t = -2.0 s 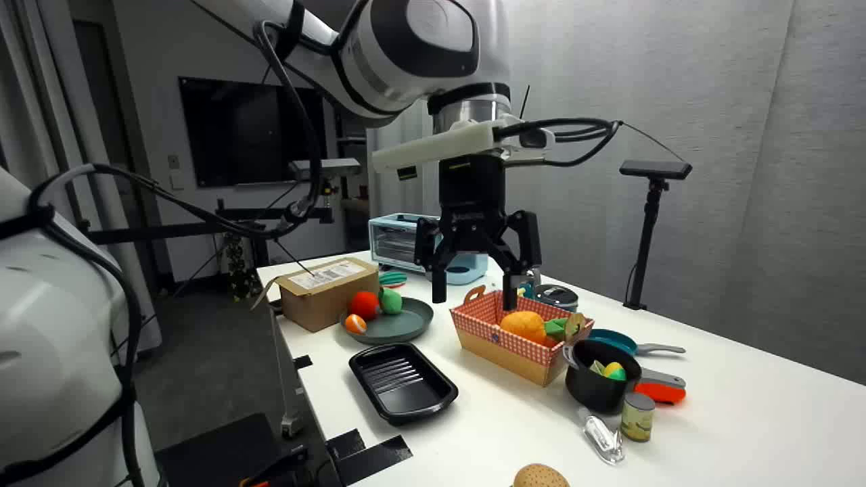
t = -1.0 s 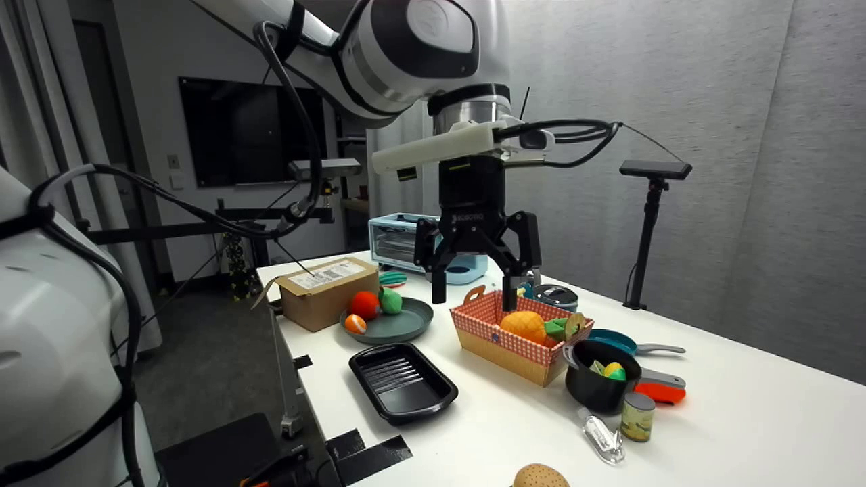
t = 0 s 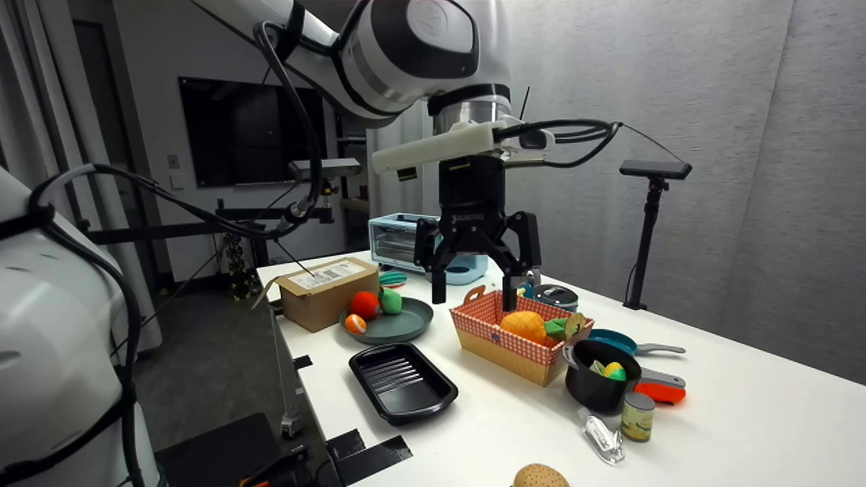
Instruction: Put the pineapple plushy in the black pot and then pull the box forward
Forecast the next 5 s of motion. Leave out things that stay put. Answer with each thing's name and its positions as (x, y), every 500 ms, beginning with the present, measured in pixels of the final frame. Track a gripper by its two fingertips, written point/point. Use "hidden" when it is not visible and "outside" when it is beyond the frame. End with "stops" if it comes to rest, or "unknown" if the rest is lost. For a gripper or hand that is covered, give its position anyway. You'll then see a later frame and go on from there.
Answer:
gripper: (508, 310)/(443, 304) (508, 310)/(443, 304) (508, 312)/(443, 306) (525, 284)/(459, 292) (537, 242)/(478, 261) (538, 212)/(489, 229) (540, 204)/(498, 217) (551, 229)/(512, 237) (549, 256)/(512, 259) (534, 281)/(499, 280) (547, 314)/(513, 306)

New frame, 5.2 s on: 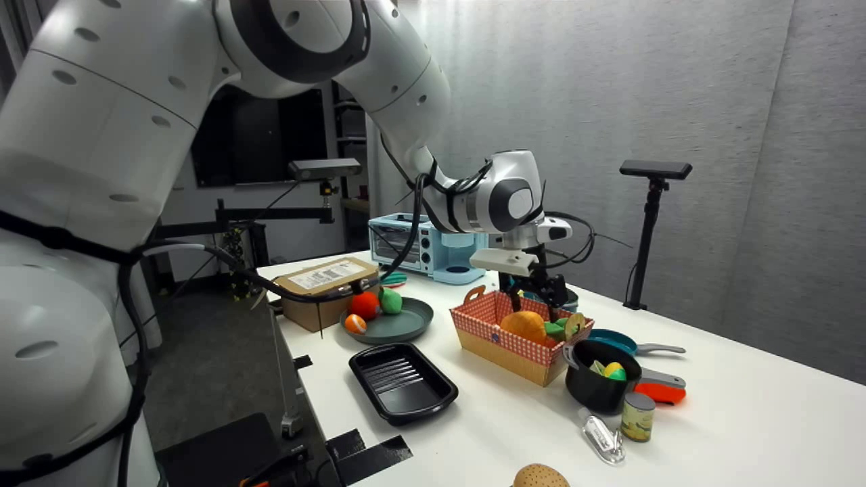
pineapple plushy: (532, 329) (532, 329) (531, 332) (530, 333) (523, 307) (511, 269) (499, 231) (547, 258) (590, 284) (596, 299) (600, 321)
gripper: (553, 321)/(519, 312) (565, 322)/(531, 312) (550, 335)/(519, 321) (541, 344)/(518, 332) (545, 319)/(536, 315) (549, 246)/(541, 246) (504, 228)/(496, 229) (549, 246)/(541, 247) (597, 282)/(589, 282) (602, 298)/(593, 298) (610, 307)/(580, 303)

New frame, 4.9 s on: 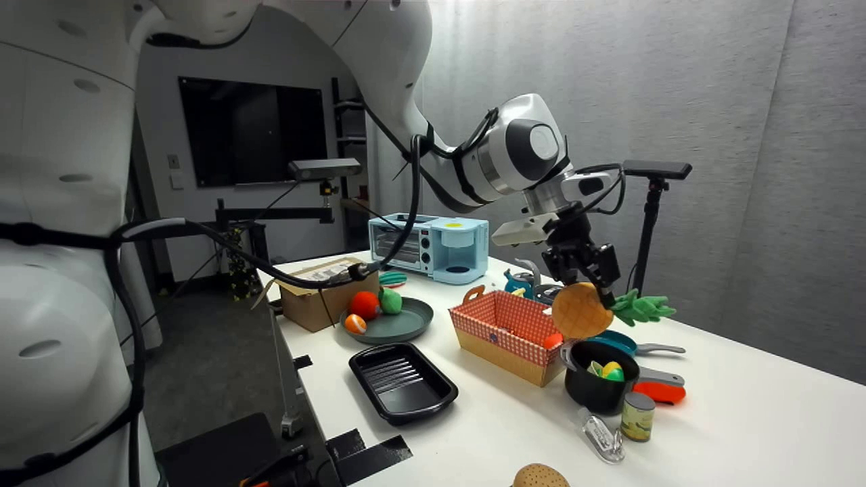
pineapple plushy: (598, 310) (615, 395) (629, 468) (627, 467) stops
gripper: (609, 306)/(582, 303) (614, 306)/(575, 302) (614, 306)/(574, 303) (614, 324)/(575, 316) (605, 366)/(572, 346) (609, 416)/(581, 385) (602, 451)/(577, 414) (632, 456)/(603, 416) (658, 447)/(621, 408) (660, 448)/(621, 410) (646, 457)/(610, 418)

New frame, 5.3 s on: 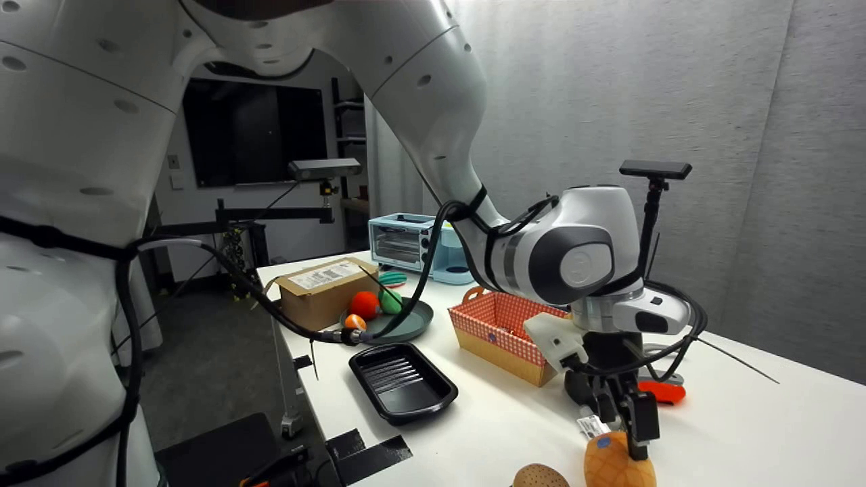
pineapple plushy: (620, 468) (616, 464) (618, 457) (631, 360) (630, 307) (617, 340) (610, 356) stops
gripper: (636, 458)/(607, 423) (625, 448)/(615, 436) (623, 433)/(622, 431) (621, 324)/(619, 323) (620, 272)/(618, 271) (625, 278)/(611, 275) (637, 281)/(598, 275) (626, 277)/(583, 273) (578, 271)/(539, 272) (581, 295)/(541, 293) (594, 327)/(557, 323)

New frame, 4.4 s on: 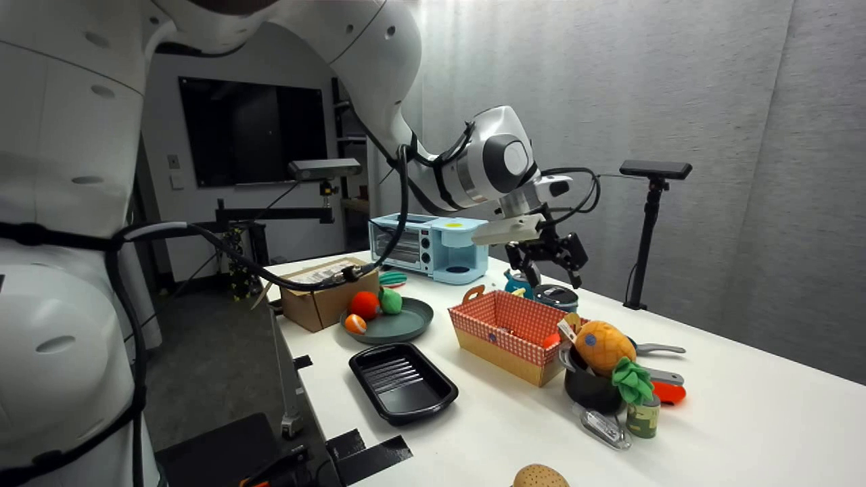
pineapple plushy: (610, 356) (610, 356) (616, 357) (616, 357) (616, 357) (616, 357) (631, 367) (637, 367) stops
black pot: (599, 377) (599, 377) (599, 377) (599, 377) (599, 377) (599, 377) (604, 379) (609, 382) stops
small can with green label: (643, 414) (643, 414) (643, 414) (643, 414) (643, 414) (643, 414) (646, 414) (651, 415) (657, 416) stops
gripper: (576, 286)/(537, 286) (595, 325)/(555, 321) (585, 312)/(567, 312) (571, 293)/(570, 293) (544, 298)/(544, 298) (551, 323)/(551, 323) (570, 350)/(569, 350) (572, 356)/(572, 356) (568, 360)/(567, 360) (566, 361)/(566, 361) (557, 368)/(557, 368)

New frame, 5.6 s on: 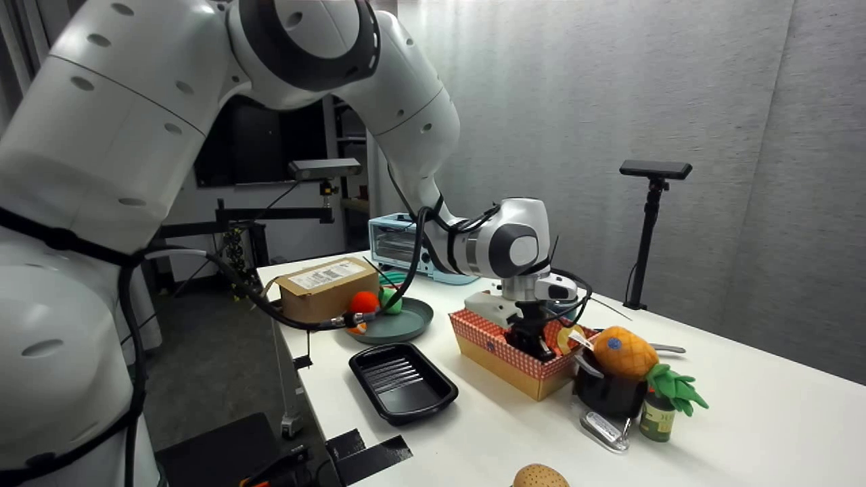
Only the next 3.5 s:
red checkered box: (521, 348) (512, 349) (482, 354) (485, 348) stops
gripper: (530, 386)/(530, 386) (518, 389)/(518, 389) (468, 393)/(468, 392) (462, 374)/(462, 373) (451, 348)/(451, 347) (440, 320)/(440, 320) (436, 294)/(430, 289) (433, 282)/(421, 271)

